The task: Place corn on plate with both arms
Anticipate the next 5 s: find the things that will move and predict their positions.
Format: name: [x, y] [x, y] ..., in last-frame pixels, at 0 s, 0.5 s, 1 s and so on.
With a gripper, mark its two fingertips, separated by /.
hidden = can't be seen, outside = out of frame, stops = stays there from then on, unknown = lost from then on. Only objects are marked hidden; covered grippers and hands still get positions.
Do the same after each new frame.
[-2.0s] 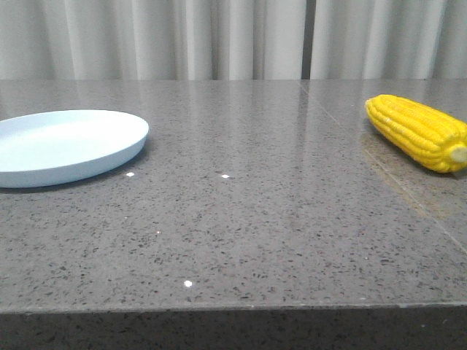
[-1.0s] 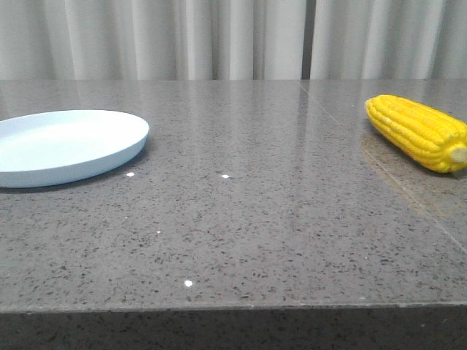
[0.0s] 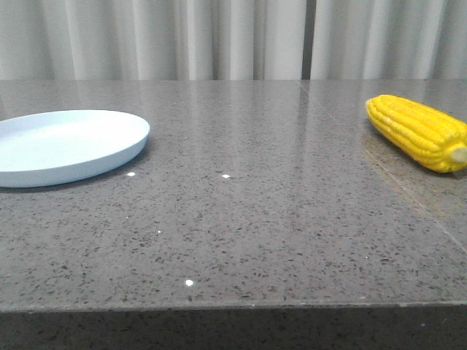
light blue plate: [53, 147] [53, 147] [53, 147] [53, 147] [57, 147] [91, 120] [160, 104] [198, 143] stops
robot's left gripper: outside outside outside outside outside outside [103, 83]/[104, 83] [111, 125]/[130, 119] [1, 5]/[15, 2] outside outside

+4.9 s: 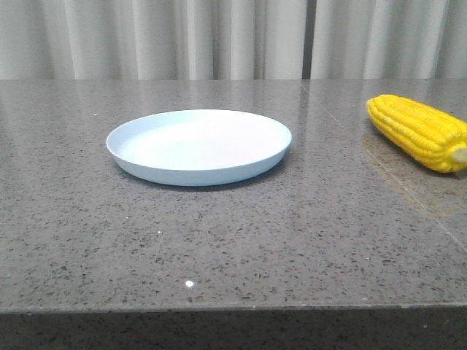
yellow corn cob: [420, 133] [420, 133] [420, 133] [420, 133] [416, 60] [258, 71] [218, 121] [210, 132] stops
robot's right gripper: outside outside [453, 54]/outside [395, 132]/[439, 137] [389, 63]/[426, 69] [228, 74]/[268, 79] [191, 134]/[235, 139] [241, 31]/[301, 44] [442, 18]/[442, 18] outside outside

